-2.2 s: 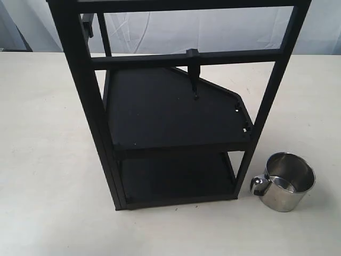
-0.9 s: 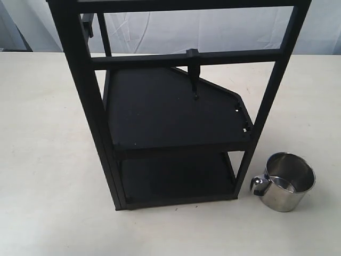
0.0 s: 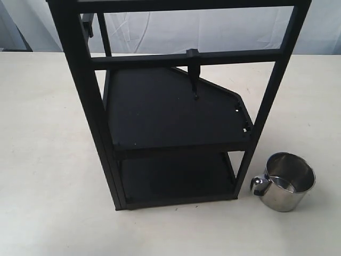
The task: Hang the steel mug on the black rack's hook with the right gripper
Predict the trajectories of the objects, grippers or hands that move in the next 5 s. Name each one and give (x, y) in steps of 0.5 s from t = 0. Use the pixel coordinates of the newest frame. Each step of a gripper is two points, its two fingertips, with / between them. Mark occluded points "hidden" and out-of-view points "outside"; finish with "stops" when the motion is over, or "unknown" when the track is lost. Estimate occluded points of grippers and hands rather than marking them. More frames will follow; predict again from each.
steel mug: (286, 182) (286, 182) (286, 182) (286, 182) (286, 181) (282, 173) (256, 150) (238, 126) (234, 121) (229, 121) (219, 125)
robot's right gripper: outside (325, 41)/(326, 41) outside (315, 153)/(327, 155) (295, 181)/(321, 187) (304, 186)/(306, 186) (298, 180)/(299, 181) (247, 148)/(248, 149) (239, 146)/(239, 148) (243, 144)/(243, 145) (243, 134)/(244, 135)

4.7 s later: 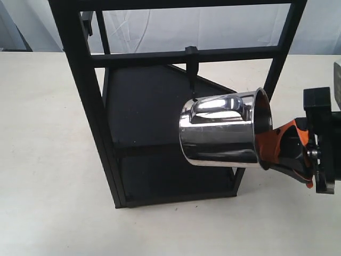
steel mug: (226, 129) (214, 122) (210, 128) (208, 123) (213, 117) (215, 117) (205, 119) (200, 133) (196, 135) stops
robot's right gripper: (240, 149)/(241, 150) (227, 143)/(227, 145) (225, 145)/(226, 146) (225, 143)/(226, 144) (223, 136)/(224, 138) (230, 140)/(231, 141) (223, 127)/(236, 146) (227, 119)/(239, 138) (249, 120)/(253, 124) (314, 97)/(314, 97) (339, 107)/(339, 107)

